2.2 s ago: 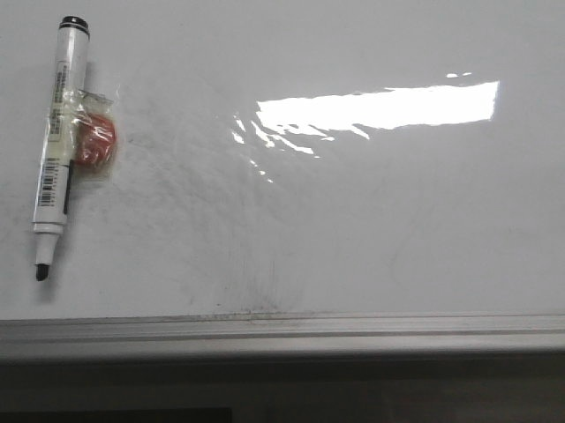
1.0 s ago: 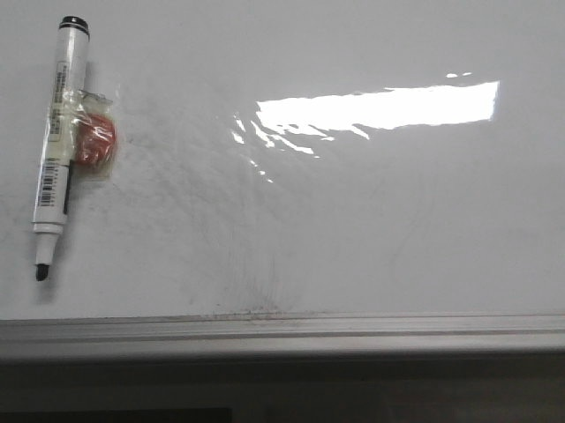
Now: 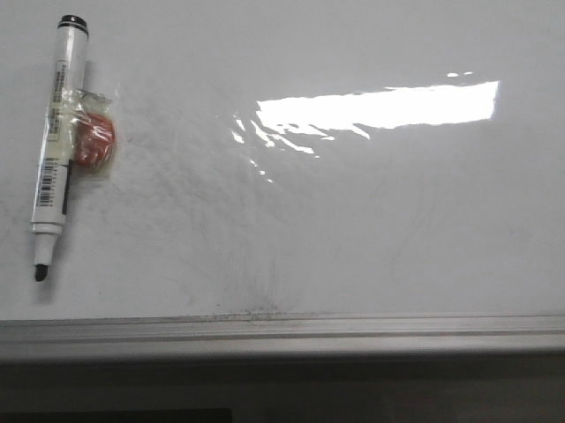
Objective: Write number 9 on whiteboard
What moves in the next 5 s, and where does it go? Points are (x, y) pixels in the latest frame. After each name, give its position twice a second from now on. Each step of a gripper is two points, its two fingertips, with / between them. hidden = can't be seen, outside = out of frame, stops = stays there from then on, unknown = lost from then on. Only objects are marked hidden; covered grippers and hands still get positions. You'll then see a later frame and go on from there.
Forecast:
white marker with red magnet: (67, 141) (67, 141) (67, 141) (67, 141) (67, 141) (104, 155) (150, 173) (178, 169) (180, 162) (180, 154) (223, 90)
left gripper: outside outside outside outside (99, 185)/(71, 189) (118, 216)/(92, 208) (133, 262)/(113, 238) (152, 269)/(128, 235) (145, 264)/(126, 230) (137, 257)/(123, 224) outside
right gripper: outside outside outside outside outside outside (507, 28)/(531, 51) (176, 52)/(272, 73) (156, 75)/(235, 88) (152, 99)/(209, 102) outside

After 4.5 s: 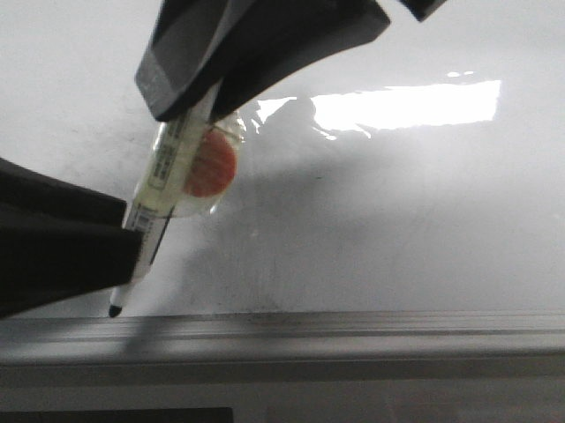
white marker with red magnet: (180, 154) (223, 90) (267, 26) (249, 25) (190, 66) (143, 97) (122, 97) (45, 130) (48, 137) stops
left gripper: (137, 257)/(123, 224) outside outside outside outside (143, 200)/(99, 158) (120, 174)/(92, 157) (56, 166)/(39, 173) (69, 180)/(48, 190) outside outside
right gripper: (152, 99)/(208, 102) outside outside outside outside (117, 19)/(181, 37) (123, 14)/(189, 38) (210, 37)/(219, 48) (212, 37)/(221, 48) outside outside

